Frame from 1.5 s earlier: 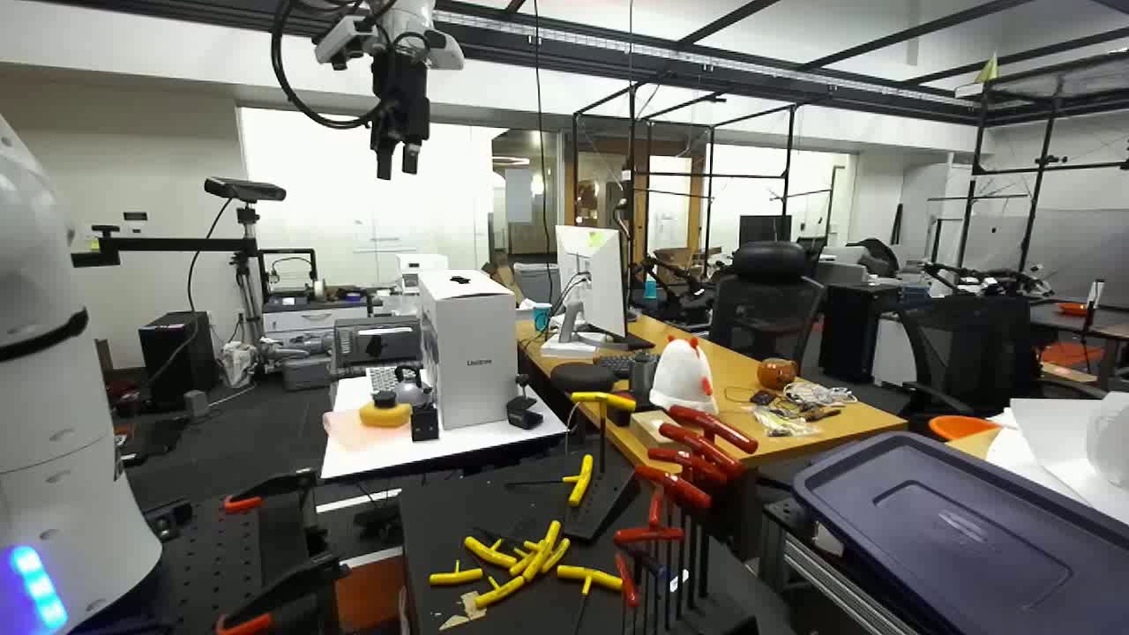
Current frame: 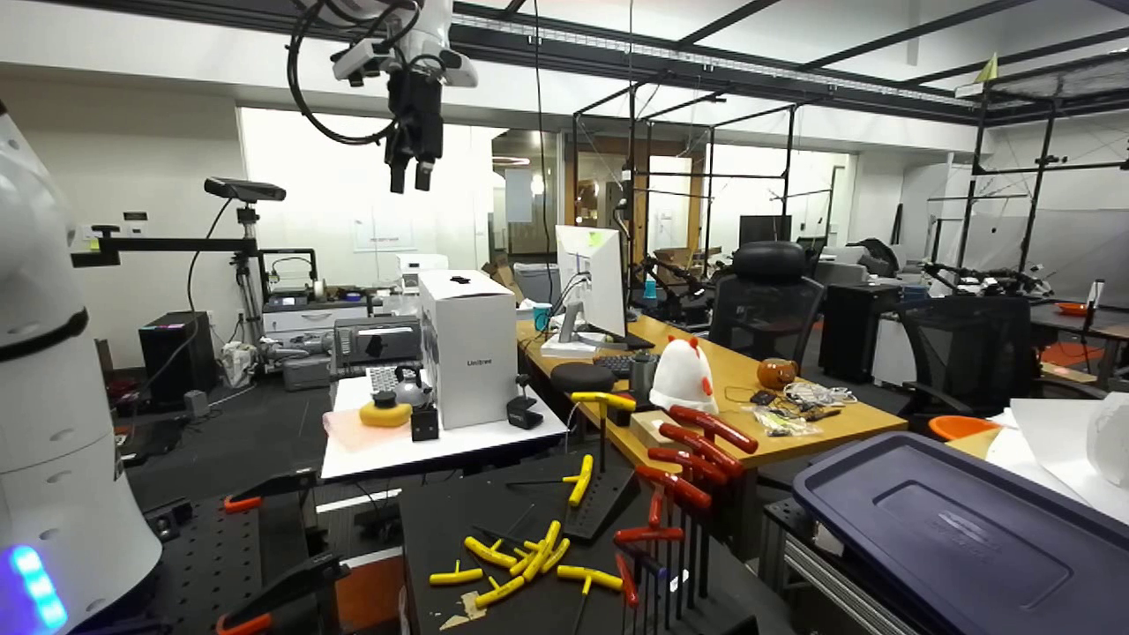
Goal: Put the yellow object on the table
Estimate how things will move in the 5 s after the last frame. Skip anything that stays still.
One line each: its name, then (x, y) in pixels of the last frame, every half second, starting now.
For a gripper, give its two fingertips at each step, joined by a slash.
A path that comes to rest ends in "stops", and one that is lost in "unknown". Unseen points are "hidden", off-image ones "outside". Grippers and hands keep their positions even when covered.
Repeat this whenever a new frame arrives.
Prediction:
gripper: (425, 192)/(400, 194) (463, 238)/(444, 229) (495, 294)/(482, 276) (506, 341)/(498, 318) (510, 362)/(506, 337) (506, 402)/(505, 375) (502, 450)/(503, 420) (515, 475)/(515, 444) (535, 479)/(534, 448) (542, 485)/(540, 454) (536, 489)/(533, 469)

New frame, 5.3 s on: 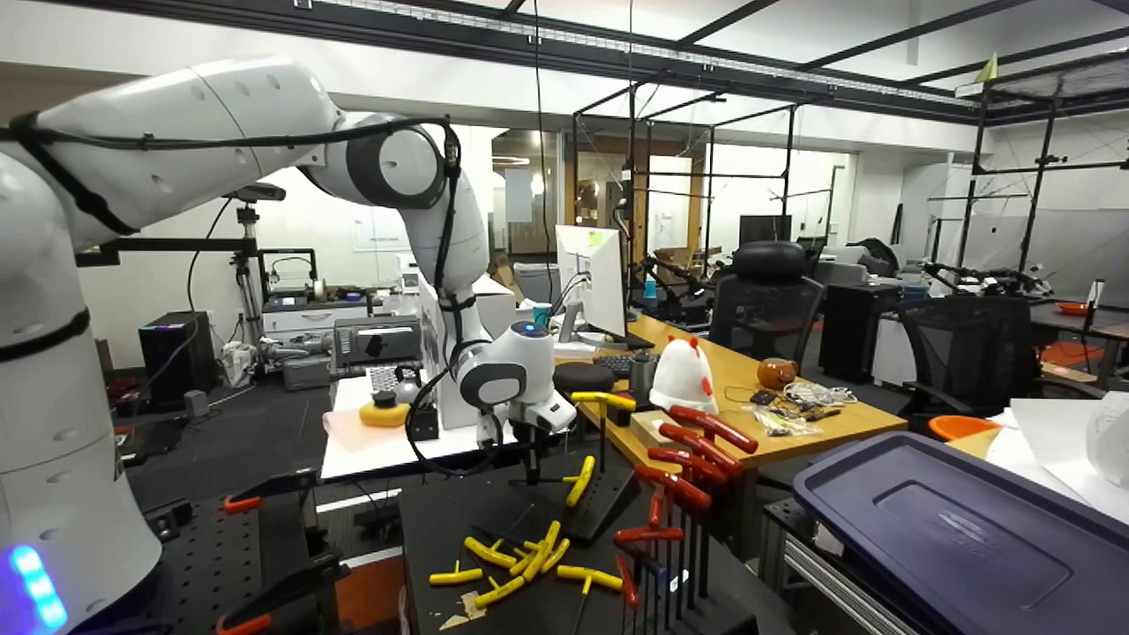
small yellow T-handle hex key: (564, 480) (566, 472) (566, 471) (565, 480) (551, 493) (531, 505) stops
gripper: (535, 484)/(534, 476) (535, 479)/(535, 476) (536, 478)/(535, 475) (534, 484)/(534, 481) (517, 500)/(518, 497) (487, 503)/(487, 500) (462, 494)/(461, 491) (500, 475)/(495, 455) (538, 426)/(539, 396) (545, 404)/(554, 375) (560, 386)/(571, 360)

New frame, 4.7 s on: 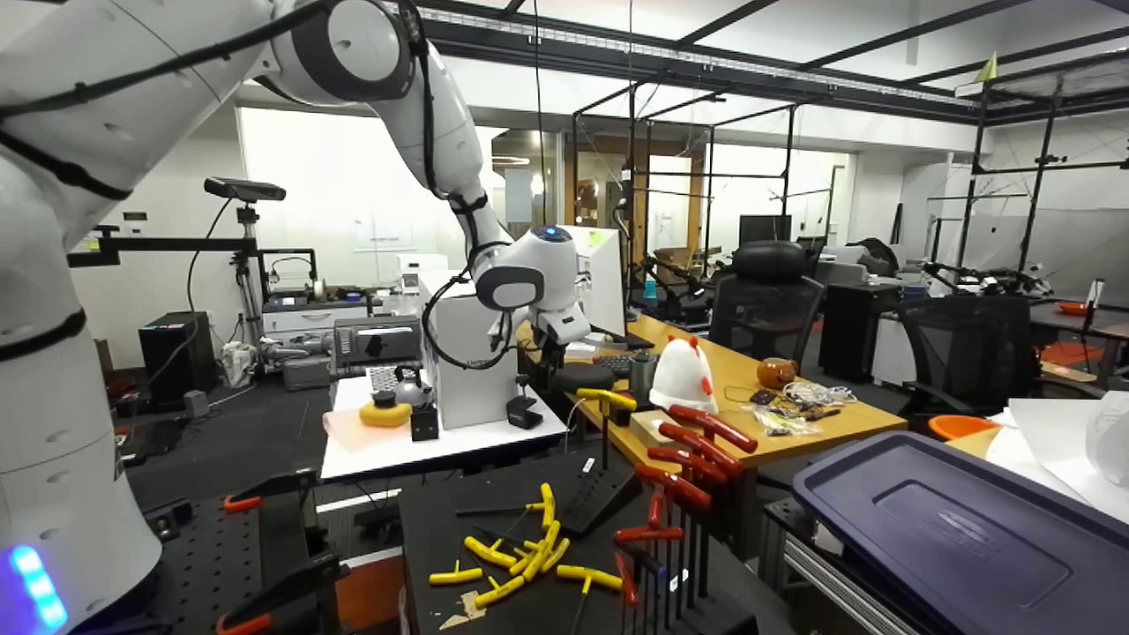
large yellow T-handle hex key: (607, 423) (607, 423) (607, 423) (607, 423) (607, 423) (607, 423) (607, 423) (602, 415) (597, 398) (602, 396) (607, 402)
gripper: (549, 397)/(559, 369) (568, 378)/(579, 354) (572, 378)/(585, 358) (585, 385)/(599, 367) (597, 399)/(613, 381) (600, 405)/(612, 393) (605, 404)/(609, 400) (600, 401)/(604, 397) (593, 379)/(596, 375) (595, 363)/(599, 359) (605, 383)/(610, 379)

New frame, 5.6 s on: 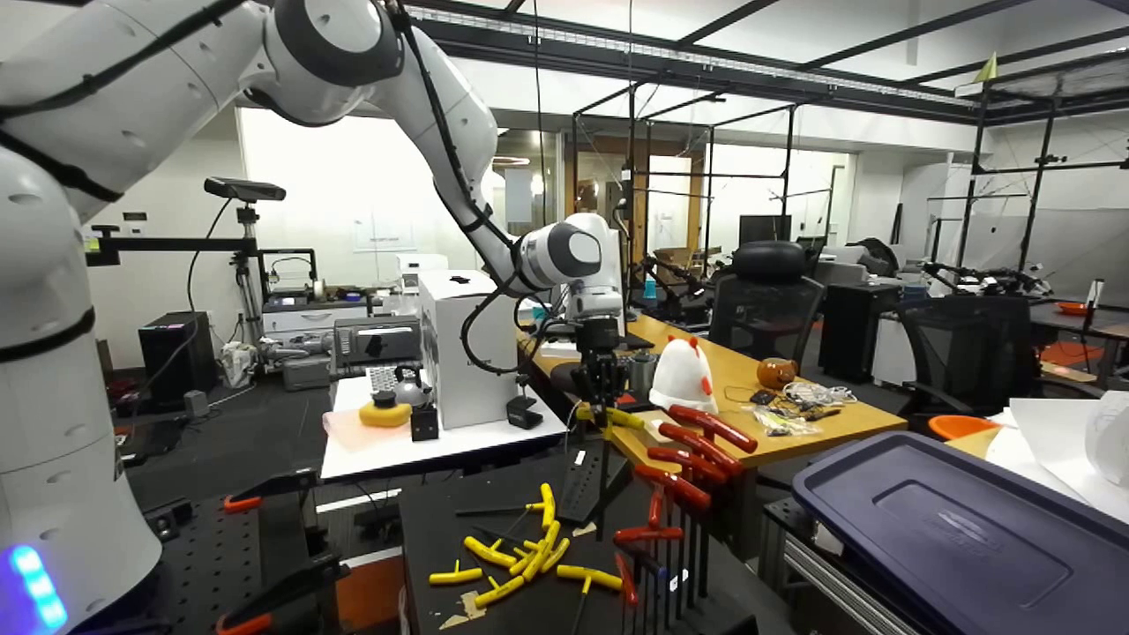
large yellow T-handle hex key: (605, 444) (559, 441) (538, 466) (520, 494) (508, 514) (498, 517) (494, 519) (499, 522) (505, 533) stops
gripper: (604, 426)/(611, 424) (562, 422)/(570, 422) (525, 425)/(533, 429) (524, 470)/(530, 473) (522, 495)/(528, 498) (508, 499)/(513, 504) (505, 499)/(508, 503) (516, 499)/(520, 504) (529, 502)/(537, 509) (542, 473)/(547, 471) (550, 433)/(551, 424)

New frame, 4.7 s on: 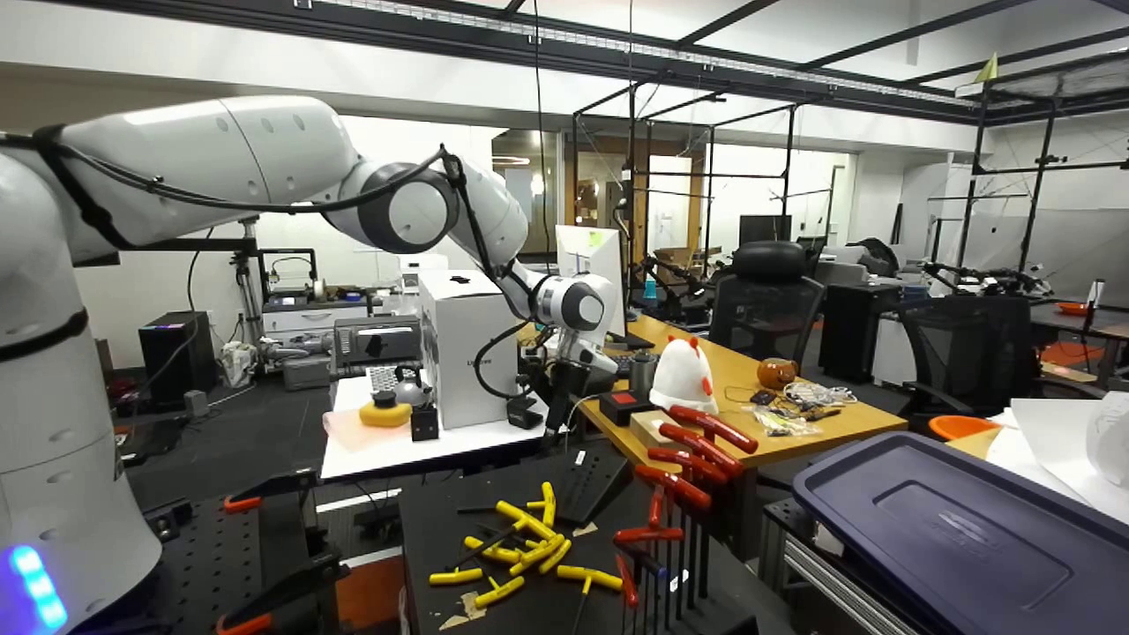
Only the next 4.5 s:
gripper: (547, 450)/(550, 444) (552, 427)/(551, 416) (556, 420)/(548, 402) (559, 413)/(545, 391) (562, 405)/(544, 378) (573, 397)/(554, 365) (596, 393)/(573, 356) (602, 396)/(578, 363) (601, 378)/(576, 357) (595, 339)/(572, 322)

